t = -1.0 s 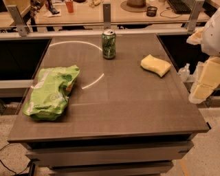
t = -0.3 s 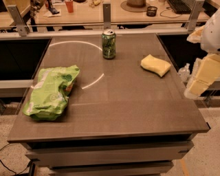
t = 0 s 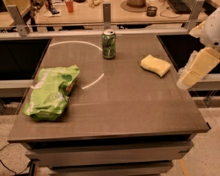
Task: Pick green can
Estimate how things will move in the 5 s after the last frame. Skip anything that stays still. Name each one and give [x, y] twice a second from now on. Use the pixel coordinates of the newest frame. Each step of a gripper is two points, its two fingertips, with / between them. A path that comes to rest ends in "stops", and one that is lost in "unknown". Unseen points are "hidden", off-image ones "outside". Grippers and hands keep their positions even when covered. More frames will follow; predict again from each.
robot gripper: [179, 85]/[191, 33] [169, 76]/[193, 32] [159, 70]/[186, 31] [149, 65]/[175, 29] [141, 63]/[165, 28] [134, 60]/[155, 28] [131, 59]/[151, 28] [127, 57]/[149, 27] [123, 54]/[146, 27] [119, 53]/[140, 29] [113, 52]/[132, 30]

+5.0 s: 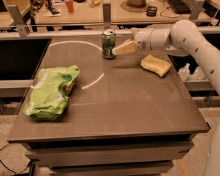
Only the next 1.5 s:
robot gripper: [113, 52]/[132, 30] [109, 52]/[125, 31] [105, 51]/[119, 32] [103, 45]/[113, 33]

